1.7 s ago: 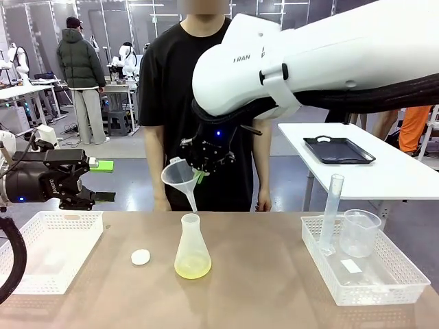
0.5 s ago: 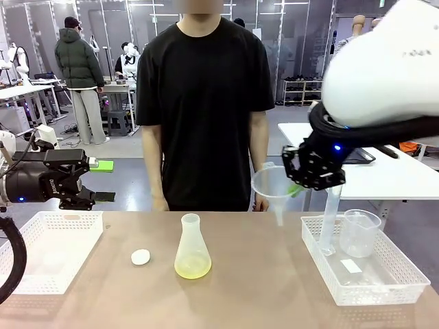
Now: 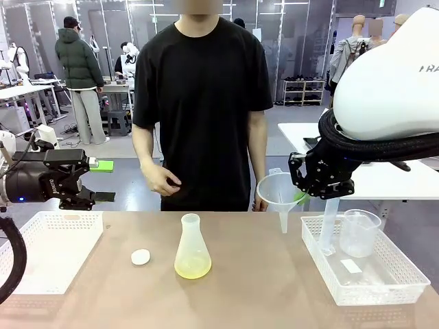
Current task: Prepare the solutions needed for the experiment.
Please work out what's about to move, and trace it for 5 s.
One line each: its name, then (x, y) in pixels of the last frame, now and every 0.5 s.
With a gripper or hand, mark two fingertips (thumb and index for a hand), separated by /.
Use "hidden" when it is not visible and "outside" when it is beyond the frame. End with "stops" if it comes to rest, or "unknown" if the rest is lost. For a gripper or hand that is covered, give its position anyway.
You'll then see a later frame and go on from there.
clear plastic funnel: (280, 197) (310, 212) (341, 228) (363, 241) (355, 246) (357, 256) (361, 269) stops
conical flask with yellow liquid: (192, 248) (191, 243) (191, 239) (190, 236) (188, 243) (188, 243) (188, 243) (188, 242) (188, 239) (189, 236) (186, 235)
white screw cap: (141, 257) (141, 257) (141, 257) (141, 257) (141, 257) (149, 239) (172, 212) (187, 212) (187, 210) (187, 207) (184, 205)
hand on the left: (180, 183)/(178, 189) (185, 190)/(181, 200) (189, 197)/(183, 211) (192, 204)/(184, 221) (190, 211)/(182, 228) (160, 227)/(148, 240) (178, 202)/(168, 213) (190, 204)/(184, 216) (195, 199)/(183, 212) (199, 194)/(181, 208) (194, 196)/(179, 207)
hand on the right: (255, 210)/(261, 213) (255, 209)/(260, 212) (254, 208)/(260, 211) (254, 208)/(260, 210) (255, 208)/(261, 210) (256, 206)/(261, 209) (233, 208)/(239, 215) (198, 211)/(204, 224) (197, 209)/(196, 225) (195, 208)/(187, 227) (192, 206)/(182, 225)
robot's right gripper: (298, 202)/(297, 201) (308, 206)/(307, 205) (376, 230)/(375, 230) (385, 239)/(384, 238) (373, 242)/(372, 241) (371, 241)/(365, 238) (374, 243)/(360, 235) (375, 244)/(358, 233) (375, 244)/(358, 233) (375, 244)/(358, 233) (352, 210)/(336, 198)

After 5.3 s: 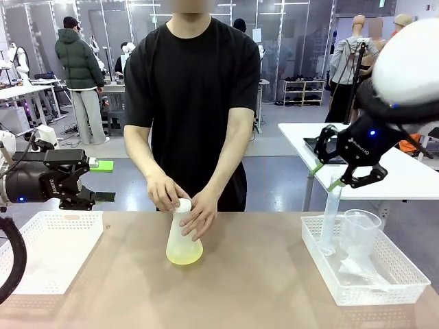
clear plastic funnel: (361, 272) (361, 272) (361, 272) (361, 272) (361, 272) (361, 272) (361, 272) (361, 272) (360, 260) (337, 209) (313, 161)
conical flask with yellow liquid: (184, 234) (180, 241) (177, 247) stops
white screw cap: (182, 204) (178, 212) (175, 218) stops
white perforated basket: (362, 260) (362, 260) (362, 260) (362, 260) (362, 260) (362, 260) (362, 260) (362, 260) (360, 249) (335, 200) (309, 156)
clear graduated cylinder: (331, 215) (331, 215) (331, 215) (331, 215) (331, 215) (331, 215) (331, 215) (331, 215) (330, 205) (308, 165) (290, 132)
clear plastic beaker: (359, 233) (359, 233) (359, 233) (359, 233) (359, 233) (359, 233) (359, 233) (359, 233) (358, 223) (334, 183) (309, 147)
hand on the left: (189, 199)/(178, 206) (184, 207)/(173, 219) (179, 212)/(164, 227) (173, 204)/(161, 216) (169, 202)/(165, 208) (195, 202)/(191, 209) (268, 206)/(270, 217) (346, 245)/(354, 265) (373, 266)/(383, 284) (330, 207)/(334, 219) (307, 161)/(308, 170)
hand on the right: (190, 205)/(180, 224) (207, 190)/(203, 203) (230, 190)/(231, 197) (245, 202)/(248, 206) (243, 198)/(247, 203) (251, 193)/(255, 198) (277, 192)/(284, 197) (306, 202)/(316, 207) (315, 204)/(325, 208) (304, 168)/(312, 173) (289, 138)/(296, 143)
robot's left gripper: (113, 168)/(115, 195) (113, 168)/(115, 195) (113, 168)/(115, 195) (113, 168)/(115, 195) (113, 168)/(115, 195) (113, 168)/(115, 195) (114, 169)/(115, 196) (109, 194)/(114, 206) (104, 201)/(109, 205) (104, 200)/(109, 204) (117, 211)/(123, 200)
robot's right gripper: (330, 189)/(315, 174) (305, 182)/(296, 160) (295, 189)/(291, 166) (295, 200)/(292, 179) stops

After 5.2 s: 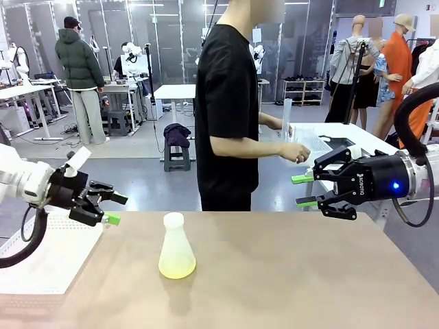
clear plastic funnel: (307, 147) (323, 144) (334, 142) (336, 143) stops
white perforated basket: (302, 143) (317, 141) (328, 140) (332, 141) (336, 142) stops
clear graduated cylinder: (286, 124) (303, 122) (316, 122) (322, 125) (327, 127) stops
clear plastic beaker: (303, 136) (319, 133) (331, 131) (337, 135) (342, 137) stops
hand on the left: (307, 150)/(307, 158) (325, 143)/(324, 151) (335, 140)/(334, 149) (335, 143)/(334, 152) (333, 146)/(332, 154) (325, 146)/(324, 155) (322, 148)/(322, 157) (328, 153)/(329, 161) (333, 158)/(335, 165) (336, 161)/(338, 168) (336, 162)/(337, 169)
hand on the right: (284, 130)/(291, 135) (298, 127)/(305, 131) (308, 127)/(315, 129) (312, 129)/(319, 129) (315, 132)/(322, 131) (314, 134)/(322, 132) (313, 136)/(321, 134) (311, 138)/(317, 138) (309, 140)/(314, 142) outside outside
robot's left gripper: (120, 222)/(127, 202) (123, 226)/(130, 202) (124, 226)/(131, 202) (134, 235)/(141, 213) (145, 238)/(153, 217) (150, 242)/(159, 222) (159, 242)/(167, 222) (171, 245)/(178, 226) (180, 247)/(187, 227) (188, 247)/(194, 227) (194, 242)/(197, 228)

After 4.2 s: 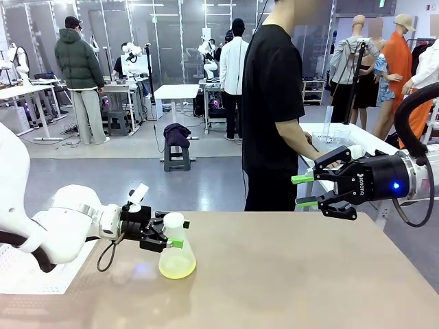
conical flask with yellow liquid: (177, 247) (178, 247) (178, 246) (177, 246) (171, 246) (156, 235) (122, 216) (78, 199) (45, 202) (47, 215) (47, 220)
white screw cap: (174, 219) (175, 218) (176, 217) (174, 218) (170, 218) (157, 207) (122, 188) (76, 169) (38, 173) (39, 188) (39, 193)
robot's left gripper: (184, 246)/(191, 227) (192, 244)/(196, 228) (195, 240)/(197, 230) (195, 235)/(195, 234) (191, 232)/(191, 231) (181, 223)/(181, 221) (147, 200)/(148, 195) (97, 183)/(99, 179) (64, 184)/(65, 180) (65, 201)/(65, 197) (64, 203)/(64, 200)

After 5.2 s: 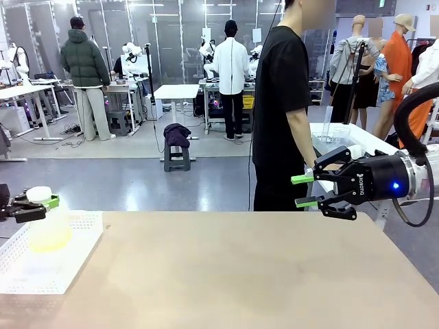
conical flask with yellow liquid: (47, 221) (49, 229) (51, 236) (51, 237) (50, 239) (48, 240) stops
white screw cap: (39, 194) (40, 202) (42, 210) (42, 211) (41, 212) (37, 212) stops
robot's left gripper: (64, 204)/(64, 200) (67, 214)/(67, 210) (64, 221)/(66, 215) (57, 226)/(62, 213) (48, 231)/(57, 214) (27, 228)/(38, 207) (18, 220)/(28, 200) (14, 216)/(25, 195) (10, 206)/(22, 183) (36, 188)/(49, 164) (47, 189)/(59, 166)

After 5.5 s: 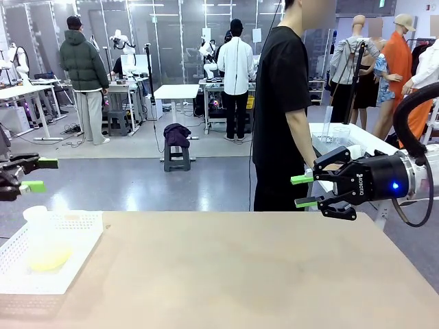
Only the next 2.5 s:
robot's left gripper: (45, 185)/(58, 163) (12, 147)/(29, 150) (43, 154)/(59, 176) (32, 154)/(50, 179) stops

